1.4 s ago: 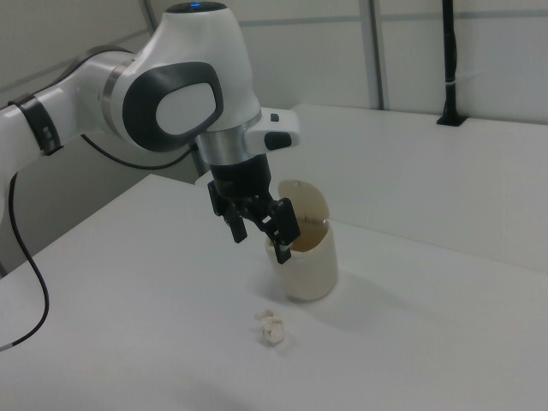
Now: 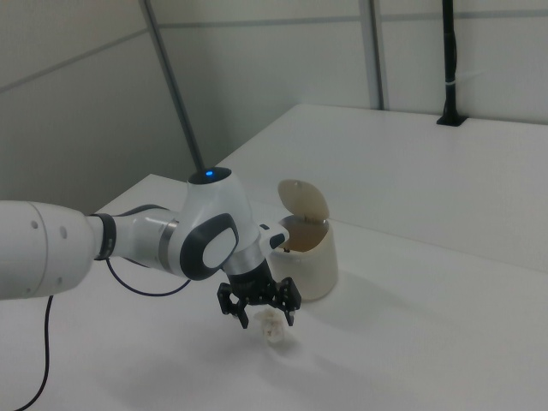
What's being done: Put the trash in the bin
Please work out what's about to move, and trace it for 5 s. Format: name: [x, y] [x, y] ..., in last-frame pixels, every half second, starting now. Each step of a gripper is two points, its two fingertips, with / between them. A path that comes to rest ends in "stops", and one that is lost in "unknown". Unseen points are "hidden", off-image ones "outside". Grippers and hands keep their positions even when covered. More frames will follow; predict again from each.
crumpled white paper: [271, 327] [271, 308] [271, 290] [271, 279] hidden hidden hidden hidden hidden hidden hidden
gripper: [290, 322]/[248, 324] [290, 329]/[255, 332] [285, 316]/[268, 317] [283, 249]/[267, 250] [297, 216]/[278, 214] [300, 224]/[265, 217] [269, 241]/[232, 231] [260, 238]/[223, 225] [256, 244]/[219, 231] stops

